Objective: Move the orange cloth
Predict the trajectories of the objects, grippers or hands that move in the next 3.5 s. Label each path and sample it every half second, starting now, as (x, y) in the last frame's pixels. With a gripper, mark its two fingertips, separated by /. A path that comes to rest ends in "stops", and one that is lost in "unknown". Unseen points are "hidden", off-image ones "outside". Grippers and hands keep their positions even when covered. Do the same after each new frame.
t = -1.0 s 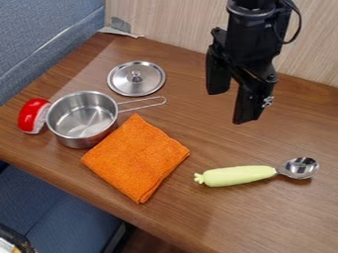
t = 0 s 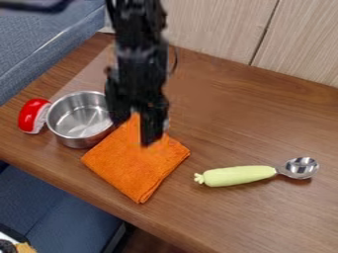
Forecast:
orange cloth: (136, 157) (136, 157) (142, 149) (175, 132) (208, 114) (225, 109) (236, 118) (236, 118)
black robot gripper: (119, 123)/(149, 144) (112, 148)/(138, 171) (119, 146)/(144, 167) (152, 127)/(177, 147) (185, 109)/(209, 127) (202, 99)/(227, 116) (213, 85)/(240, 102) (204, 64)/(233, 85)

